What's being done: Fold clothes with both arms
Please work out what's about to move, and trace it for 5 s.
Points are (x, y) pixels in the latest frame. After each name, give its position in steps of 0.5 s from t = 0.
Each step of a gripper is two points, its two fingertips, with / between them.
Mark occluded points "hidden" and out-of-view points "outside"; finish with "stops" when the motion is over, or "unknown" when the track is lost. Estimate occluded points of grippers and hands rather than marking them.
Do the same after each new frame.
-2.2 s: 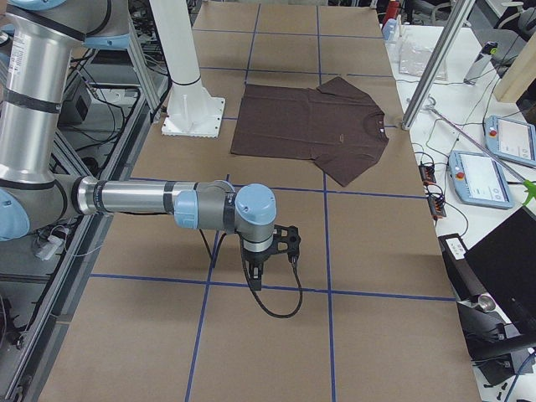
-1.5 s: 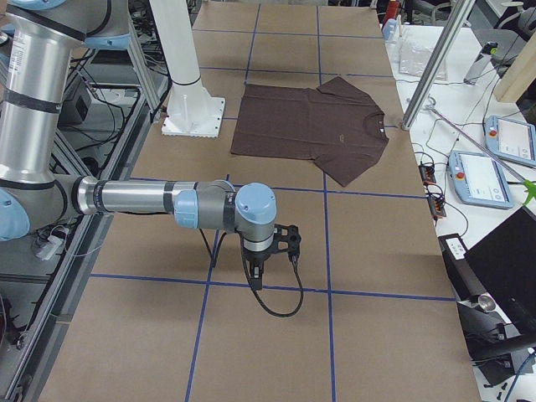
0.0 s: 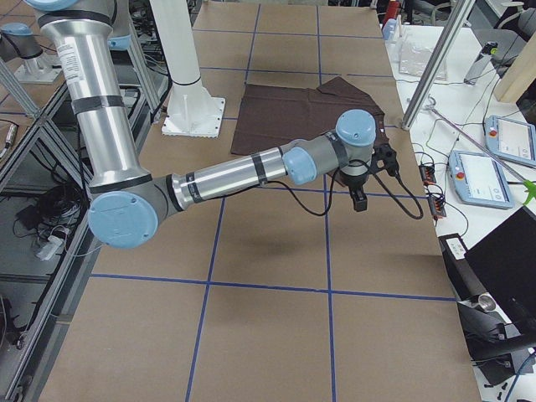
robot's right gripper: (350, 179)/(358, 204) (360, 156)/(361, 176) (355, 162)/(355, 173) (347, 169)/(347, 180) (346, 175)/(346, 185) (345, 177)/(345, 187) (345, 183)/(345, 184) (350, 169)/(350, 169) (349, 142)/(349, 142) (347, 136)/(347, 137) (348, 131)/(347, 137)

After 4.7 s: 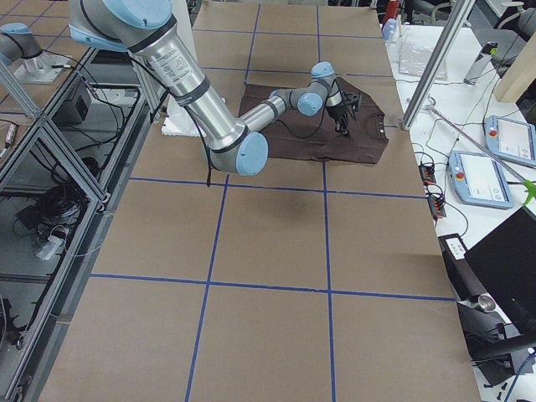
robot's left gripper: outside outside (331, 10)/(322, 16) (337, 47)/(334, 53) (340, 69)/(340, 73) (342, 74)/(342, 78) (340, 77)/(340, 81) (339, 79)/(339, 82) (339, 81)/(339, 81) (342, 83)/(342, 83) (342, 93)/(342, 93)
robot's right gripper: (347, 135)/(347, 136) (351, 127)/(350, 137) (364, 130)/(365, 146) (365, 160)/(371, 180) (355, 180)/(363, 202) stops

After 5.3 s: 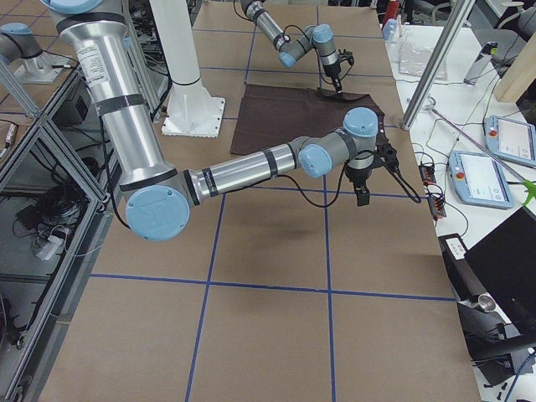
robot's left gripper: (339, 97)/(339, 97) (338, 93)/(337, 99) (328, 81)/(326, 89) (313, 69)/(309, 76) (281, 66)/(279, 71) (257, 79)/(257, 84) (253, 83)/(254, 87) (252, 84)/(252, 88) (251, 85)/(251, 89) stops
robot's right gripper: (353, 182)/(360, 204) (352, 174)/(359, 196) (330, 143)/(329, 163) (284, 128)/(279, 146) (249, 125)/(242, 141) (243, 126)/(235, 143) stops

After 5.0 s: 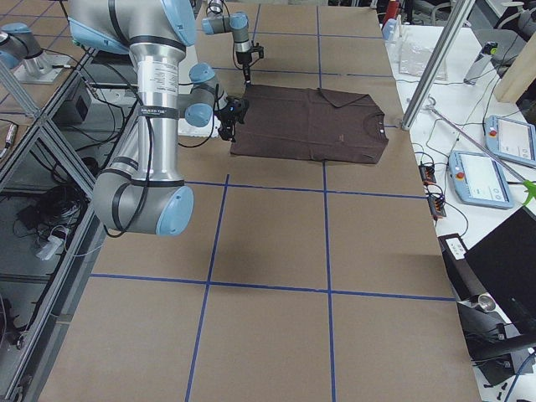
dark brown T-shirt: (309, 125) (309, 124) (308, 124) (308, 124) (308, 124) (306, 123) (298, 119) (290, 116) (289, 114) (303, 118) (310, 120)
robot's left gripper: (249, 88)/(249, 88) (248, 87)/(248, 87) (248, 85)/(248, 86) (247, 85)/(247, 85) (247, 85)/(247, 85) (248, 85)/(248, 85) (248, 84)/(248, 84) (236, 61)/(236, 61) (241, 52)/(241, 52) (282, 54)/(282, 54) (308, 64)/(308, 65)
robot's right gripper: (242, 125)/(234, 142) (242, 133)/(234, 144) (241, 139)/(234, 149) (240, 145)/(233, 154) (237, 147)/(231, 156) (235, 151)/(233, 153) (235, 150)/(235, 151) (227, 123)/(226, 123) (230, 113)/(230, 114) (271, 109)/(271, 110) (308, 121)/(308, 121)

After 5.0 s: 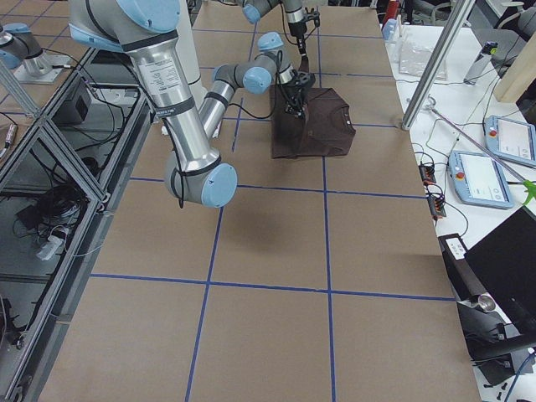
dark brown T-shirt: (310, 120) (311, 120) (312, 121) (312, 121) (312, 121) (312, 121) (312, 121) (312, 121) (313, 121) (314, 116) (327, 108)
robot's left gripper: (307, 64)/(307, 64) (321, 76)/(321, 76) (327, 85)/(327, 85) (326, 81)/(326, 86) (303, 71)/(299, 79) (281, 79)/(279, 86) (278, 84)/(277, 88) (278, 86)/(277, 89) (279, 86)/(279, 86) (296, 78)/(296, 78) (335, 72)/(335, 72)
robot's right gripper: (307, 120)/(307, 121) (327, 136)/(326, 136) (332, 149)/(331, 150) (334, 147)/(331, 154) (334, 135)/(329, 151) stops

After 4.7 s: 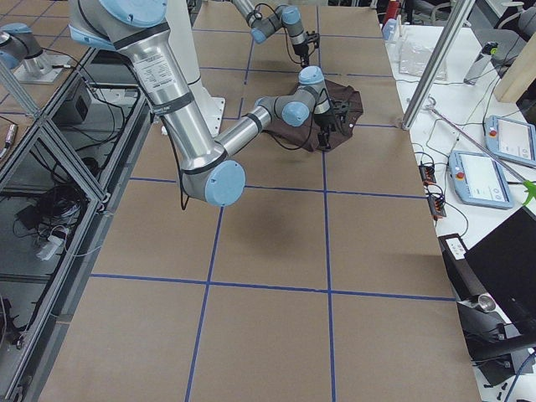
dark brown T-shirt: (315, 114) (335, 105) (341, 103) stops
robot's left gripper: (311, 73)/(311, 74) (349, 71)/(349, 72) (361, 65)/(361, 68) (359, 58)/(355, 69) stops
robot's right gripper: (333, 132)/(328, 148) (333, 132)/(328, 148) (330, 130)/(324, 145) (330, 118)/(323, 130) (327, 117)/(321, 127) (320, 122)/(316, 129) (317, 124)/(314, 130) (316, 127)/(316, 127) (315, 127)/(315, 127) (316, 125)/(313, 133) (316, 125)/(313, 134)

